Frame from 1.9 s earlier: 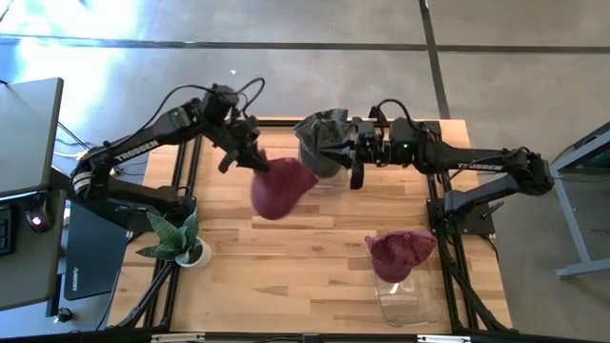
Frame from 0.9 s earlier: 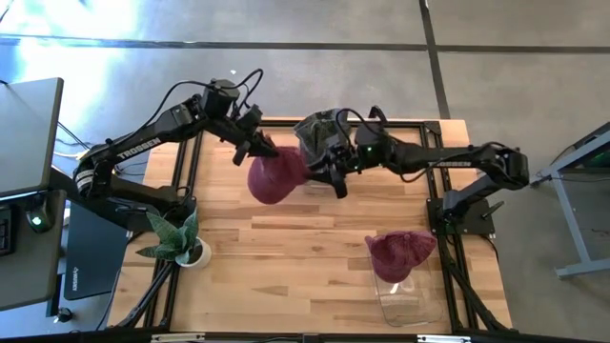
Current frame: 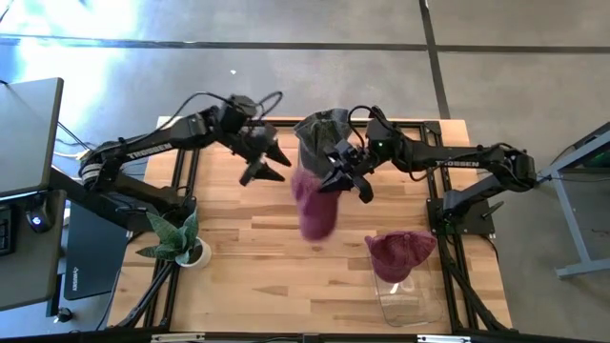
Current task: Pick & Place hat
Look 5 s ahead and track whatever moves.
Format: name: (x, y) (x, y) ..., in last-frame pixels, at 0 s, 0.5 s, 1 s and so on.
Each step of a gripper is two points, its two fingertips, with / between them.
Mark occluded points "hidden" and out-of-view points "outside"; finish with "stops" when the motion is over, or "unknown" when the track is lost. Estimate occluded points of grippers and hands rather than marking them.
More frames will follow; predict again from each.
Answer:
maroon baseball cap: (316, 204) (333, 228) (333, 227) (331, 225) (324, 221) (334, 227) (343, 232) (344, 231) (339, 225) (331, 220) (319, 216)
robot's left gripper: (289, 165)/(284, 178) (304, 179)/(299, 190) (323, 188)/(312, 199) (321, 208)/(307, 215) (302, 213)/(294, 215) (310, 189)/(309, 190) (342, 188)/(328, 201) (342, 213)/(323, 221) (324, 215)/(310, 218) (317, 204)/(316, 204) (313, 204)/(313, 204)
robot's right gripper: (318, 190)/(318, 189) (325, 199)/(324, 198) (333, 207)/(332, 207) (341, 206)/(341, 206) (343, 206)/(343, 206) (343, 206)/(343, 206) (345, 212)/(345, 212) (348, 210)/(348, 210) (357, 208)/(357, 208) (356, 207)/(356, 207) (359, 194)/(351, 187)

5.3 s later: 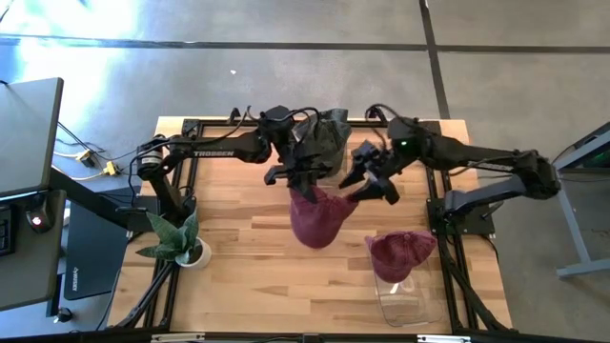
maroon baseball cap: (319, 216) (333, 218) (321, 222) (320, 224) (327, 225) (330, 224) (332, 223) (340, 226) (371, 241) (392, 262) (401, 281)
robot's left gripper: (317, 204)/(317, 204) (322, 208)/(322, 208) (321, 212)/(321, 212) (320, 214)/(320, 214) (317, 216)/(317, 216) (324, 214)/(324, 214) (324, 214)/(324, 214) (320, 195)/(316, 197) (309, 178)/(308, 181) (303, 184)/(301, 188) (303, 183)/(302, 188)
robot's right gripper: (348, 199)/(339, 188) (352, 225)/(336, 218) (339, 215)/(329, 203) (352, 233)/(340, 223) (353, 231)/(348, 227) (335, 219)/(329, 205) (329, 216)/(329, 214) (349, 214)/(348, 213) (393, 243)/(392, 242) (413, 278)/(413, 277) (420, 301)/(419, 299)

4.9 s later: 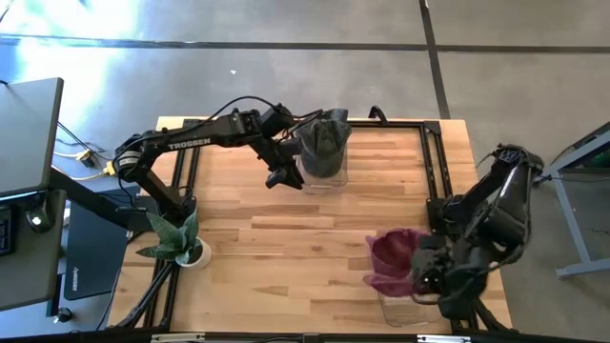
maroon baseball cap: (397, 276) (406, 282) (401, 266) (397, 264) (397, 262) (397, 259) (399, 256) (402, 252) (404, 247) stops
maroon baseball cap: (399, 252) (399, 252) (399, 252) (399, 252) (398, 250) (398, 248) (398, 245) (400, 242) (402, 237) stops
clear plastic tray: (405, 289) (405, 289) (405, 289) (405, 288) (405, 287) (405, 285) (405, 283) (404, 280) (405, 274) stops
robot's left gripper: (303, 184)/(302, 189) (304, 183)/(303, 188) (304, 184)/(303, 190) (305, 190)/(303, 195) (312, 201)/(309, 207) (312, 204)/(309, 210) (310, 206)/(307, 212) (309, 206)/(307, 212) (300, 207)/(298, 213) (279, 164)/(277, 172) (242, 147)/(242, 153)
robot's right gripper: (421, 293)/(420, 291) (412, 283)/(412, 281) (404, 266)/(404, 262) (403, 245)/(405, 238) (402, 255)/(402, 240) (432, 281)/(432, 280) (433, 274)/(433, 273) (374, 263)/(374, 263) (360, 247)/(360, 247) (335, 185)/(335, 185) (370, 159)/(370, 159)

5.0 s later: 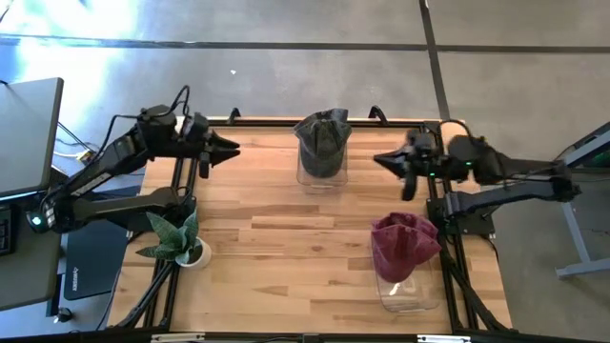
maroon baseball cap: (404, 246) (404, 246) (411, 256) (416, 261) stops
maroon baseball cap: (402, 237) (402, 237) (409, 248) (414, 253) stops
clear plastic tray: (405, 274) (405, 274) (411, 284) (417, 291) stops
robot's left gripper: (242, 147)/(242, 153) (238, 144)/(240, 148) (238, 145)/(240, 149) (238, 145)/(240, 149) (238, 144)/(240, 149) (239, 143)/(241, 147) (238, 146)/(240, 149) (236, 153)/(237, 154) (235, 158)/(235, 158) (236, 166)/(236, 166) (242, 192)/(242, 192)
robot's right gripper: (370, 159)/(370, 159) (366, 197)/(366, 197) (369, 237)/(369, 236) (378, 235)/(378, 235) (379, 214)/(379, 214) (384, 209)/(384, 209) (381, 204)/(381, 204) stops

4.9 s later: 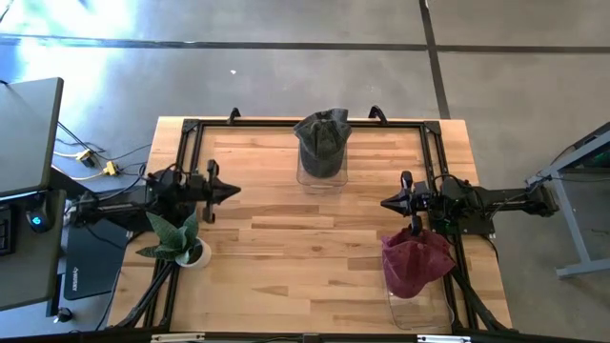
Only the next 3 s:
robot's left gripper: (242, 191)/(242, 191) (243, 194)/(243, 194) (243, 190)/(243, 190) (243, 189)/(243, 190) (243, 196)/(243, 196) (242, 205)/(242, 205) (242, 205)/(242, 205)

